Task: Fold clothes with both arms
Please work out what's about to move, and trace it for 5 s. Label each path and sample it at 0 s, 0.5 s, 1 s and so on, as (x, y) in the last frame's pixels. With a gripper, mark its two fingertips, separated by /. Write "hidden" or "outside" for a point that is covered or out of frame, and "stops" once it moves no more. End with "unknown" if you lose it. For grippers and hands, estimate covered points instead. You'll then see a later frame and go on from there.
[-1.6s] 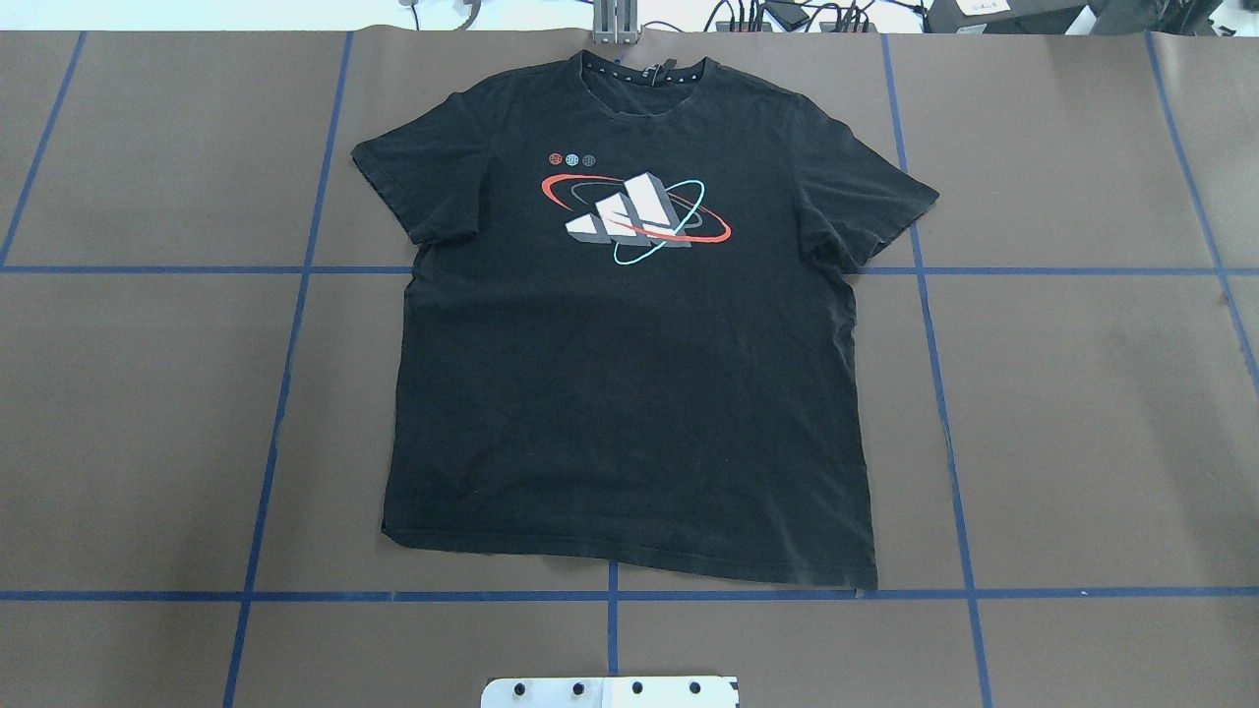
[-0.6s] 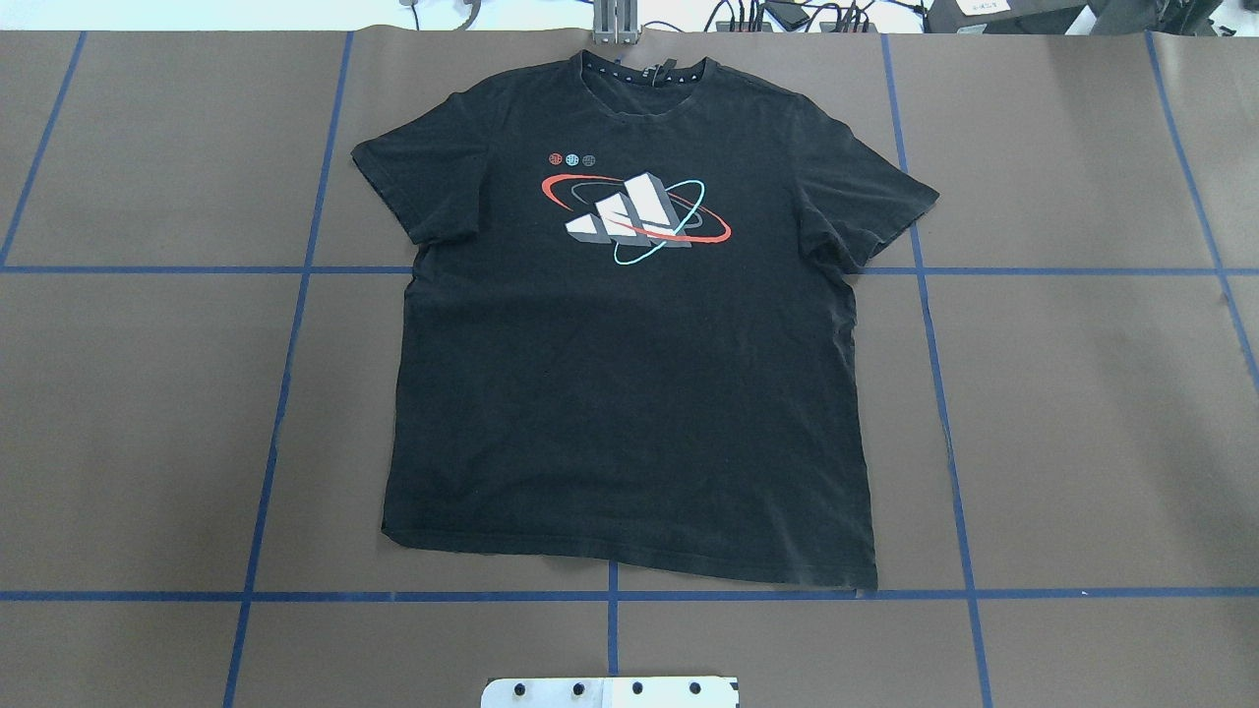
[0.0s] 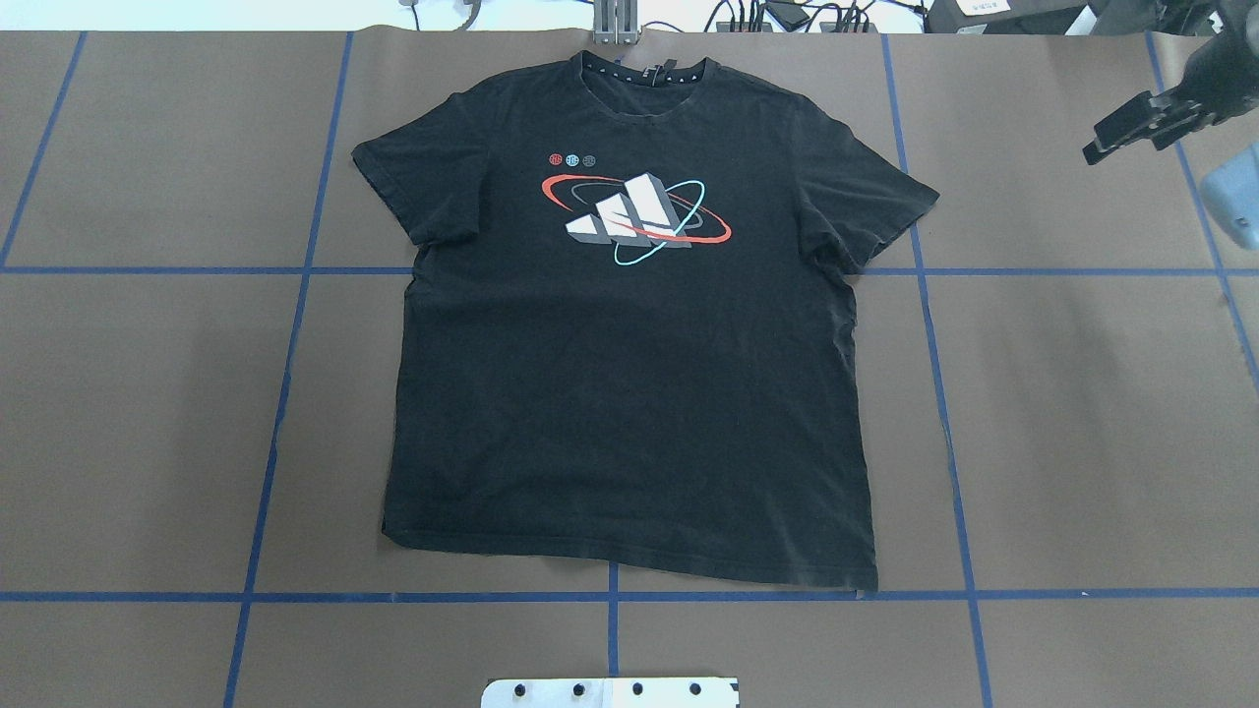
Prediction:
robot's left gripper: outside outside outside outside outside outside outside/(9, 59) outside/(39, 58) outside/(45, 57) (4, 55)/(72, 58) (171, 80)/(235, 80)
robot's right gripper: (1083, 159)/(1145, 145) (932, 185)/(986, 166) (896, 191)/(945, 172) (905, 200)/(943, 186) (912, 201)/(938, 191) (918, 191)/(918, 191) (840, 142)/(840, 142) (735, 122)/(736, 122) (680, 139)/(688, 138) (646, 137)/(702, 140) (694, 92)/(760, 99)

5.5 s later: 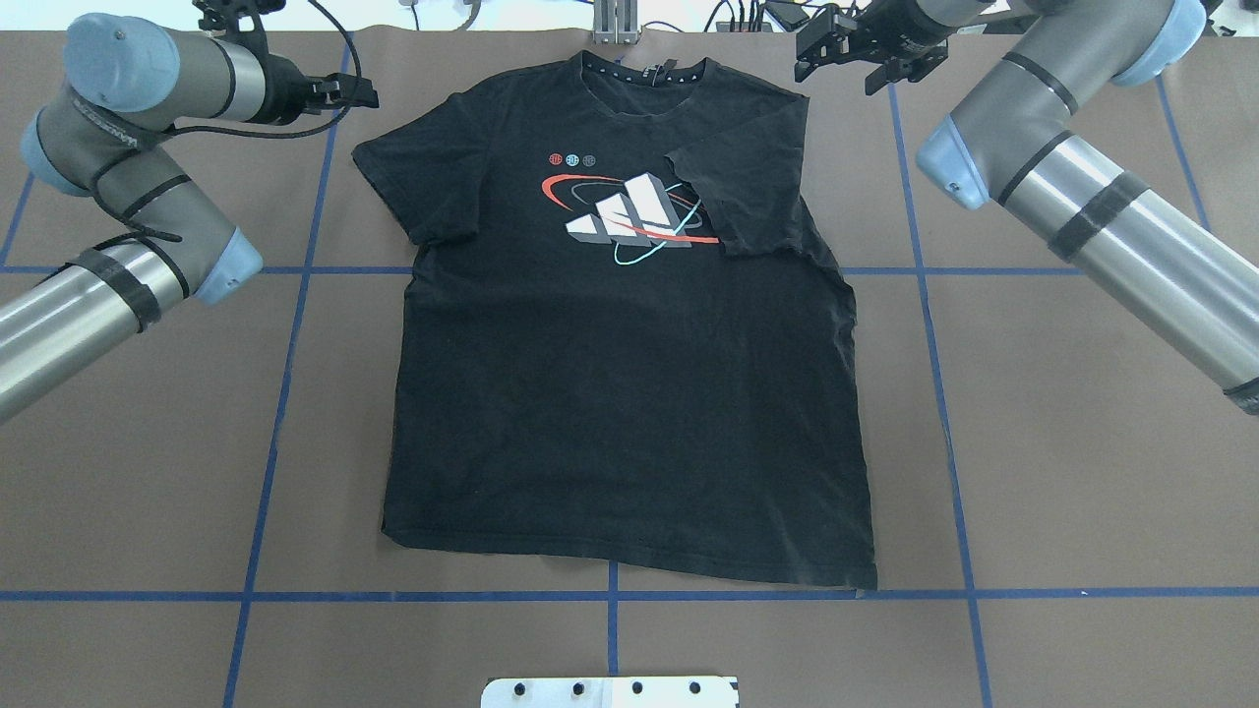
robot's left gripper: (316, 105)/(372, 100) (336, 143)/(384, 139) (348, 155)/(379, 153) (352, 155)/(378, 153) (369, 146)/(369, 146) (402, 120)/(402, 120) (502, 118)/(503, 118) (566, 132)/(567, 132) (577, 132)/(598, 116) (498, 186)/(549, 147) (340, 287)/(395, 255)
robot's right gripper: (797, 78)/(862, 90) (816, 89)/(880, 102) (817, 89)/(880, 101) (817, 91)/(881, 103) (818, 95)/(881, 107) (820, 98)/(884, 110) (826, 98)/(889, 110) (833, 100)/(896, 112) (839, 107)/(902, 120) (857, 147)/(919, 166) (876, 269)/(939, 298)

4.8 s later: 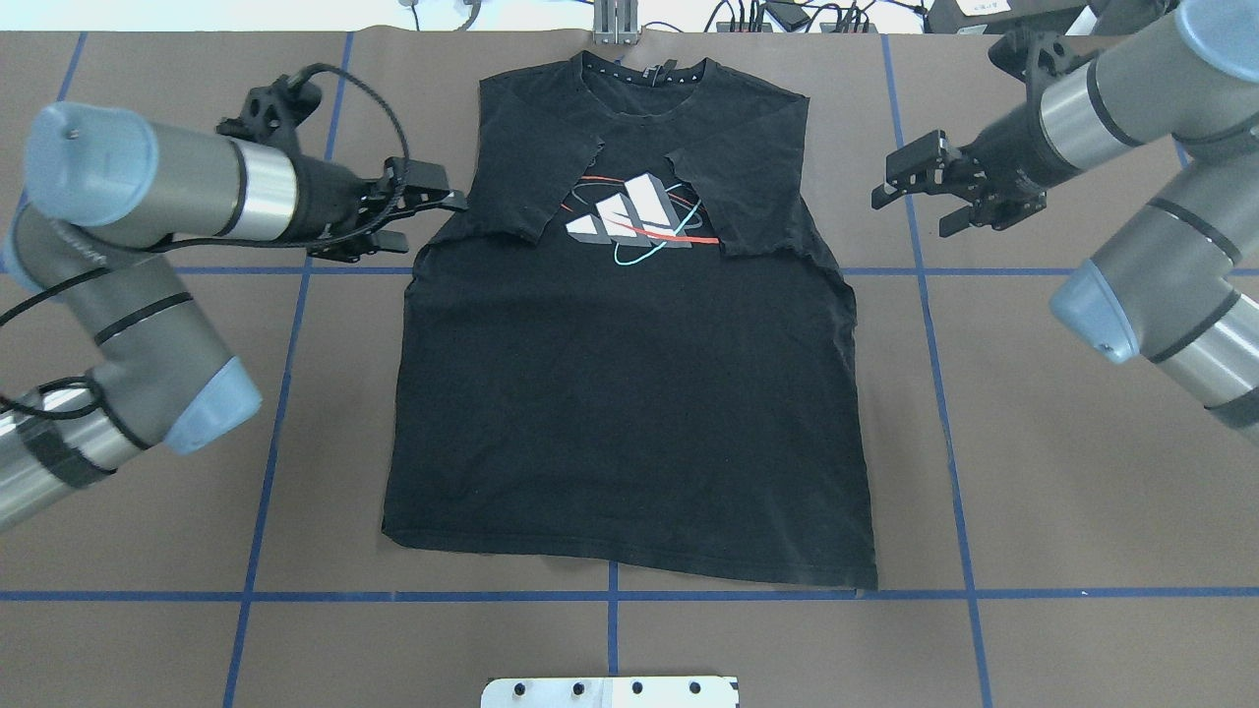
robot's left gripper: (399, 247)/(453, 212) (328, 361)/(385, 334) (380, 473)/(439, 449) (387, 502)/(445, 481) (392, 506)/(445, 487) (409, 506)/(413, 505) (383, 519)/(383, 518) (389, 519)/(389, 519) (394, 527)/(394, 527) stops
robot's right gripper: (875, 215)/(937, 241) (861, 330)/(926, 357) (854, 349)/(919, 376) (855, 352)/(920, 378) (854, 352)/(919, 378) (841, 371)/(907, 395) (817, 430)/(884, 447) (799, 477)/(867, 488) (819, 514)/(888, 523) (815, 556)/(885, 561) (812, 572)/(881, 576)

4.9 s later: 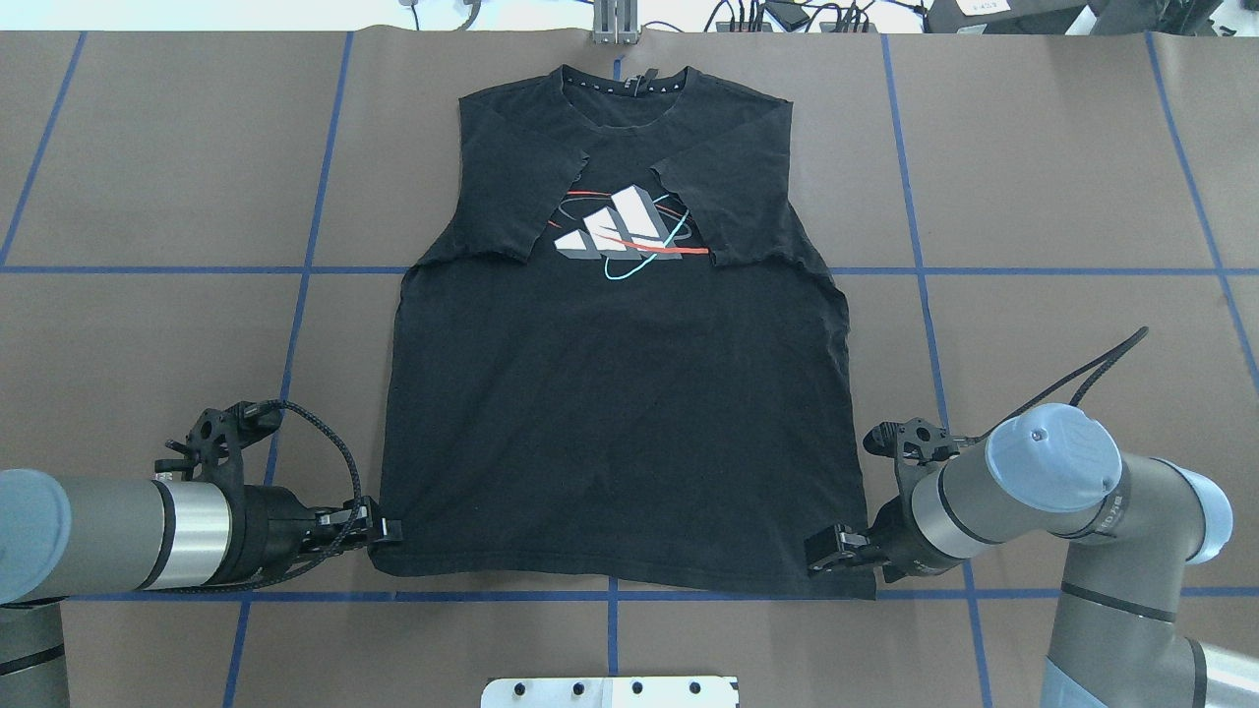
black t-shirt: (624, 348) (624, 348) (624, 348) (624, 348) (626, 349) (629, 350) (634, 362) (642, 388) (643, 404) (643, 408) (638, 367)
robot's left gripper: (397, 530)/(398, 529) (398, 529)/(399, 529) (399, 529)/(399, 529) (396, 525)/(397, 525) (362, 499)/(363, 498) (342, 497)/(343, 497) (350, 507)/(351, 506) (348, 552)/(348, 552) (384, 607)/(385, 607) (404, 595)/(405, 594) (374, 506)/(375, 505)
robot's right gripper: (812, 572)/(881, 575) (817, 572)/(867, 575) (831, 566)/(850, 567) (847, 549)/(848, 549) (887, 528)/(888, 528) (927, 540)/(928, 540) (938, 537)/(939, 537) (956, 575)/(958, 575) (954, 603)/(955, 603) (915, 561)/(916, 562) (908, 492)/(910, 492)

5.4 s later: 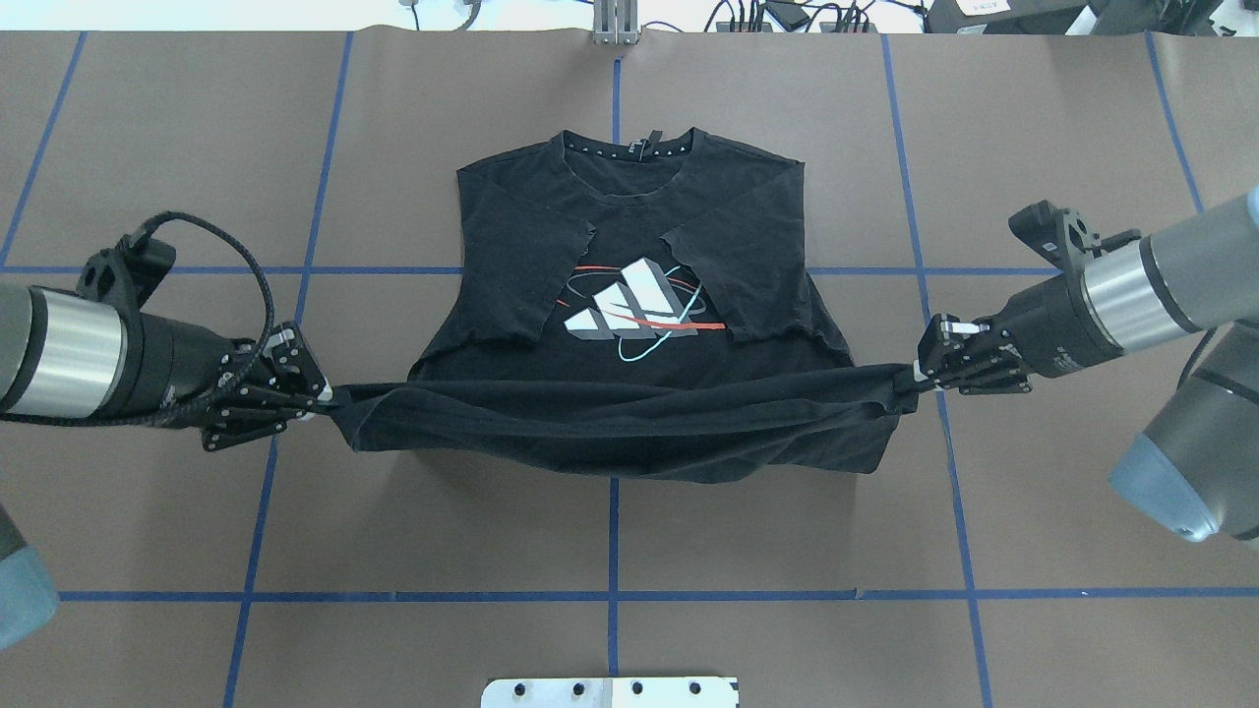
black t-shirt: (632, 321) (633, 296) (635, 272) (632, 264) (622, 259) stops
robot's left gripper: (351, 411)/(352, 410) (411, 238)/(412, 237) (396, 197)/(396, 197) (394, 180)/(395, 180) (396, 170)/(397, 169) (405, 158)/(405, 158) (418, 155)/(425, 147) (390, 176)/(435, 125) (372, 175)/(424, 121) stops
robot's right gripper: (897, 388)/(898, 389) (910, 248)/(911, 249) (894, 160)/(895, 161) (859, 167)/(860, 167) (847, 175)/(848, 176) (838, 161)/(839, 162) (818, 147)/(829, 155) (809, 138)/(856, 170) (811, 237)/(867, 269) (801, 354)/(860, 377) (816, 340)/(860, 359)

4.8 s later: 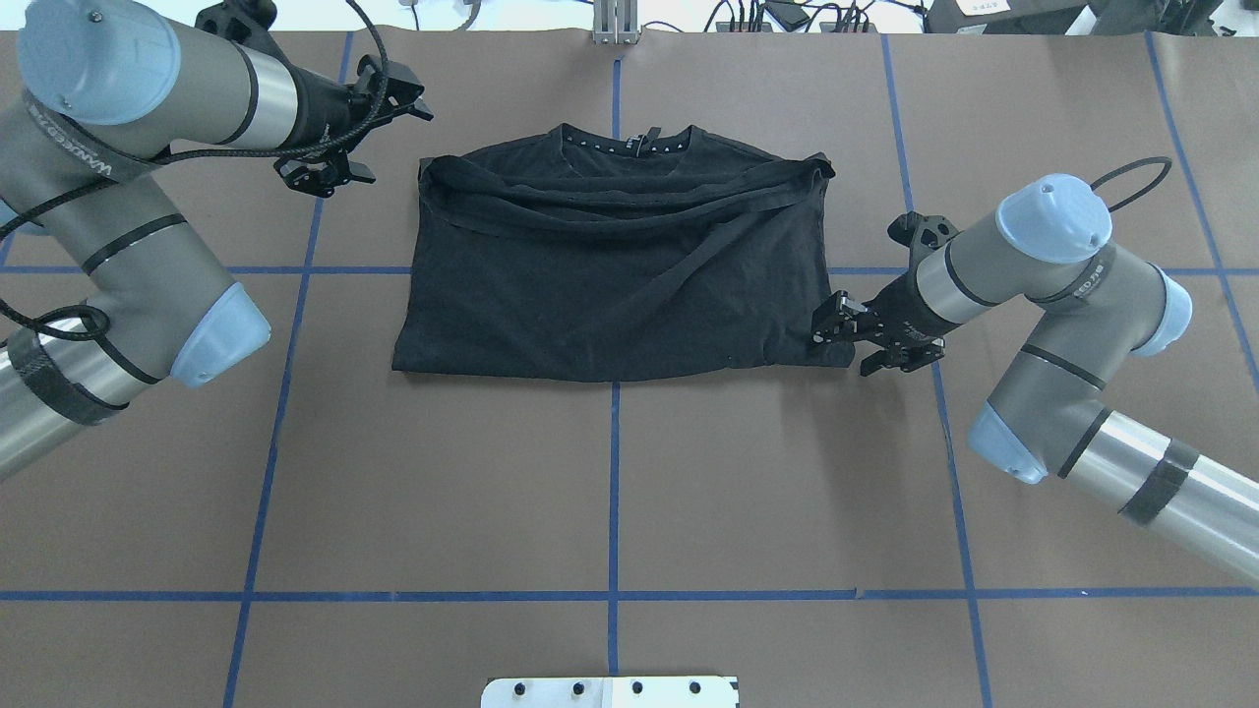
black t-shirt: (620, 258) (620, 258) (620, 258) (616, 265) (626, 366) (627, 435) stops
robot's left gripper: (372, 172)/(425, 117) (370, 174)/(423, 119) (369, 175)/(422, 120) (367, 176)/(420, 120) (358, 180)/(411, 124) (369, 216)/(424, 165) (379, 291)/(437, 250) (376, 318)/(431, 281) (378, 325)/(431, 291) (393, 331)/(435, 305) (413, 322)/(430, 311)
robot's right gripper: (809, 349)/(862, 371) (817, 343)/(853, 358) (809, 353)/(845, 368) (811, 374)/(814, 375) (711, 569)/(717, 571) (649, 562)/(708, 591) (704, 361)/(773, 412) (714, 322)/(780, 373) (715, 319)/(781, 370) (719, 316)/(784, 367) (724, 308)/(788, 361)

